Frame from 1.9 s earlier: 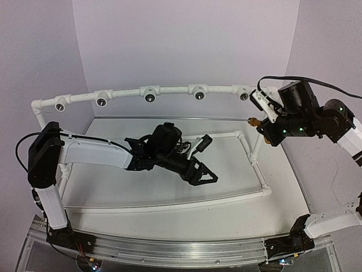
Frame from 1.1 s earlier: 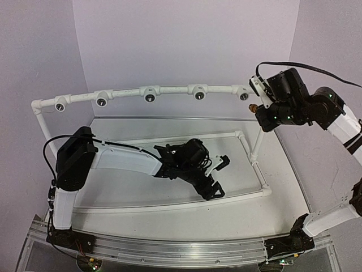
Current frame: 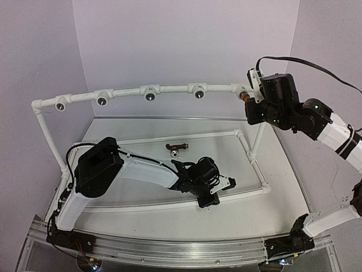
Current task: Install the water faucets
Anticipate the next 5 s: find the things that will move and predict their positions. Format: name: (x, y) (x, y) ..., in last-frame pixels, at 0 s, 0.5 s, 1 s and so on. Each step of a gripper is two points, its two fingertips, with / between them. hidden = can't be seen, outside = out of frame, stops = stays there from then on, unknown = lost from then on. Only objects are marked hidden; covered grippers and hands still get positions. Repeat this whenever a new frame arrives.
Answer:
yellow faucet: (252, 108) (250, 107) (249, 106) (248, 106) (247, 105) (245, 104) (242, 104) (242, 101) (242, 98) (242, 95) (243, 95)
left gripper: (218, 205)/(218, 197) (218, 203)/(218, 196) (219, 202)/(218, 195) (219, 201)/(219, 194) (219, 201)/(219, 194) (220, 200)/(219, 193) (220, 200)/(219, 193) (221, 198)/(220, 191) (223, 195)/(221, 189) (224, 193)/(223, 187) (225, 192)/(223, 185)
right gripper: (245, 103)/(253, 100) (242, 101)/(250, 99) (239, 99)/(248, 97) (238, 98)/(247, 96) (238, 97)/(247, 95) (238, 98)/(246, 95) (238, 98)/(246, 95) (239, 99)/(245, 93) (241, 99)/(244, 90) (242, 99)/(243, 88) (244, 100)/(244, 88)

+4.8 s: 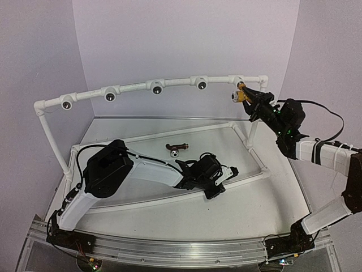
yellow faucet: (243, 95) (244, 95) (245, 95) (239, 117) (232, 138) (225, 159) (223, 158) (220, 156) (218, 154) (225, 150) (246, 132)
left gripper: (225, 192)/(223, 185) (225, 192)/(223, 185) (226, 192)/(224, 185) (221, 180)/(219, 174) (215, 168)/(215, 162) (210, 156)/(210, 150) (209, 153)/(209, 148) (208, 151)/(208, 147) (207, 148)/(207, 145) (203, 148)/(204, 143) (209, 159)/(210, 154)
right gripper: (243, 100)/(243, 88) (246, 100)/(246, 88) (249, 101)/(248, 88) (238, 119)/(238, 109) (227, 138)/(228, 129) (215, 156)/(218, 150) (213, 153)/(215, 148) (210, 150)/(212, 145) (208, 147)/(209, 143) (217, 141)/(219, 138) (240, 127)/(244, 122)

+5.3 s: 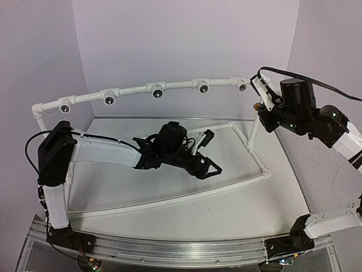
yellow faucet: (264, 113) (264, 108) (261, 104) (257, 101) (255, 99) (253, 97) (253, 96) (253, 95) (252, 94) stops
left gripper: (221, 173)/(222, 169) (227, 189)/(228, 186) (228, 194)/(228, 189) (225, 193)/(225, 186) stops
right gripper: (259, 112)/(264, 107) (257, 111)/(260, 102) (253, 107)/(255, 98) (249, 104)/(250, 96) (246, 101)/(248, 93) (244, 99)/(245, 91) (244, 98)/(245, 90) (243, 98)/(245, 89) (243, 97)/(246, 88) stops

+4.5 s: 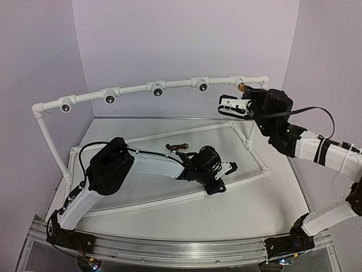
right gripper: (243, 96)/(246, 87) (242, 95)/(244, 86) (240, 94)/(243, 85) (240, 94)/(244, 85) (240, 93)/(244, 85) (240, 93)/(245, 85) (240, 92)/(246, 85) (240, 92)/(247, 86) stops

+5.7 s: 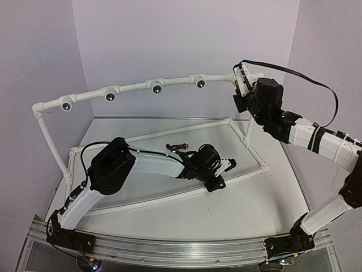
yellow faucet: (245, 94) (244, 94) (243, 94) (242, 93) (241, 93) (240, 92) (239, 92) (239, 91) (238, 90) (238, 89) (236, 88)
right gripper: (236, 90)/(245, 86) (237, 88)/(245, 85) (237, 87)/(245, 85) (237, 86)/(245, 84) (236, 86)/(244, 84) (235, 86)/(244, 83) (235, 86)/(244, 82) (236, 86)/(243, 81) (237, 88)/(240, 81) stops

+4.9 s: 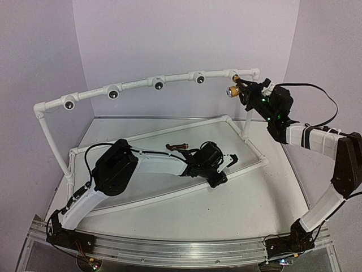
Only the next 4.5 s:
yellow faucet: (236, 88) (236, 86) (239, 86) (243, 87) (248, 95) (252, 103) (247, 128) (242, 150) (236, 153) (231, 160)
white pipe frame with sockets: (157, 134) (157, 134) (157, 135) (158, 136) (159, 138) stops
left gripper: (226, 182)/(225, 176) (227, 181)/(226, 175) (228, 181)/(226, 175) (228, 181)/(227, 175) (230, 187)/(230, 181) (232, 193)/(232, 186) (227, 170)/(227, 165) (222, 150)/(223, 145) (223, 155)/(224, 151) (218, 164)/(219, 159)
right gripper: (238, 90)/(238, 80) (238, 93)/(238, 79) (240, 94)/(241, 80) (242, 95)/(245, 80) (250, 97)/(253, 84) (257, 96)/(256, 87) (244, 115)/(244, 109) (230, 133)/(231, 129) (221, 135)/(222, 131) (220, 136)/(221, 133)

